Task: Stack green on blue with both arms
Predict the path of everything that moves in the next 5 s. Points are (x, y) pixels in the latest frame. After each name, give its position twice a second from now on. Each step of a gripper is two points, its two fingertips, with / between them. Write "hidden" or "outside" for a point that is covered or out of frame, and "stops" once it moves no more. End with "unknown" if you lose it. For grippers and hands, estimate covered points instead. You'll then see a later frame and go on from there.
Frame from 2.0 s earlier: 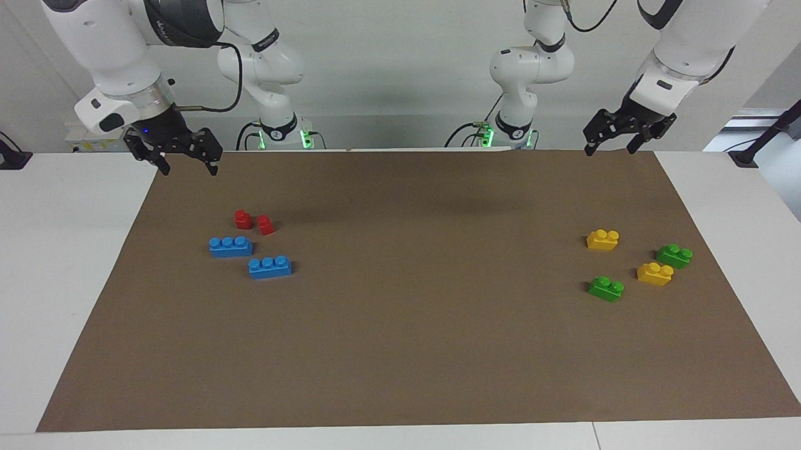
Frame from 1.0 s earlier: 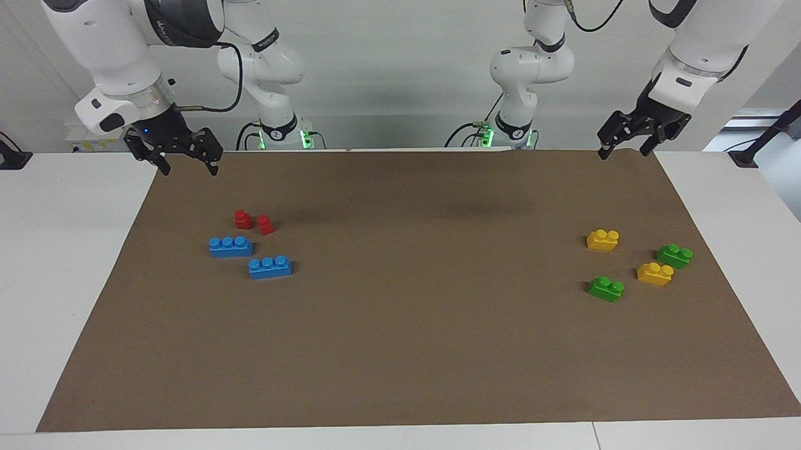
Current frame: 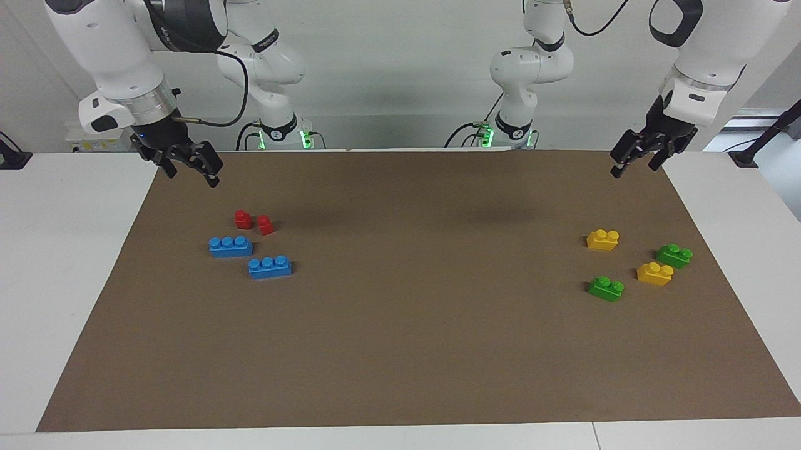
robot's left gripper: (619, 174)/(653, 166) (614, 179)/(641, 166) (603, 188)/(628, 172) (595, 192)/(619, 174) (604, 212)/(622, 191) (611, 230)/(624, 205) (616, 256)/(624, 229) (623, 285)/(625, 255) (633, 303)/(633, 273) (621, 308)/(622, 279) (616, 306)/(618, 278)
robot's right gripper: (177, 176)/(215, 186) (213, 196)/(229, 221) (226, 214)/(230, 244) (235, 226)/(236, 257) (246, 238)/(244, 268) (249, 240)/(247, 272) (250, 244)/(250, 273) (252, 248)/(250, 277) (254, 250)/(253, 277) (259, 259)/(257, 280) (260, 267)/(258, 278)

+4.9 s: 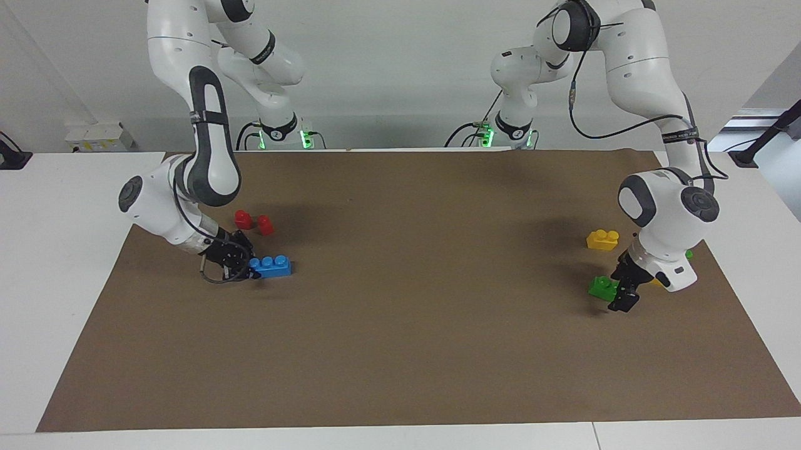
long blue brick: (270, 267) (286, 265) (320, 258) (375, 251) (406, 245) (415, 241) (419, 241) stops
green brick: (606, 289) (605, 289) (605, 290) (587, 268) (542, 246) (486, 234) (450, 222) (436, 219) (432, 221) stops
robot's left gripper: (616, 306)/(617, 278) (616, 305)/(617, 282) (614, 300)/(615, 290) (600, 281)/(601, 270) (552, 259)/(552, 248) (491, 247)/(491, 236) (457, 232)/(457, 221) (446, 230)/(445, 220) (445, 232)/(444, 222) (443, 234)/(442, 224) (439, 237)/(438, 227)
robot's right gripper: (260, 266)/(259, 277) (261, 266)/(261, 277) (321, 254)/(322, 266) (368, 249)/(369, 260) (398, 241)/(398, 251) (407, 236)/(407, 246) stops

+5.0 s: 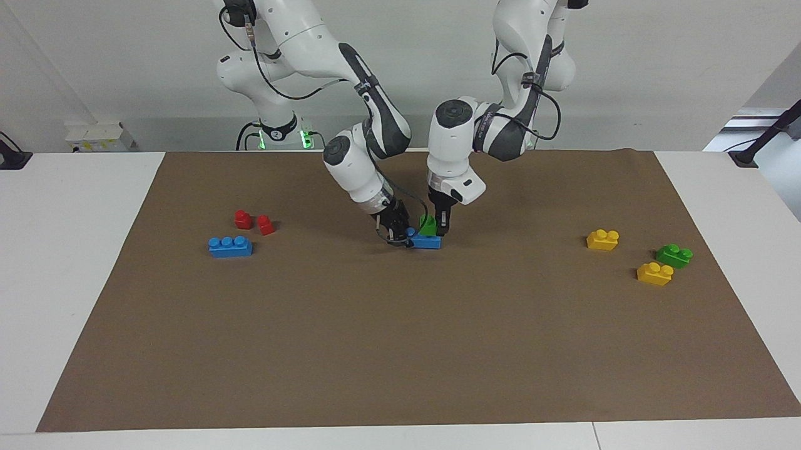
robot's left gripper: (439, 237)/(438, 227) (438, 238)/(438, 229) (437, 241)/(438, 220) (475, 237)/(476, 211) (529, 239)/(535, 212) (575, 221)/(595, 199) (586, 190)/(622, 182) (577, 173)/(615, 169) (581, 170)/(619, 167) stops
robot's right gripper: (412, 236)/(412, 245) (412, 235)/(412, 245) (412, 235)/(412, 245) (412, 235)/(412, 245) (409, 234)/(408, 248) (395, 234)/(392, 259) (349, 232)/(351, 261) (258, 220)/(283, 235) (206, 193)/(244, 198) (184, 163)/(227, 164) (177, 155)/(220, 156)

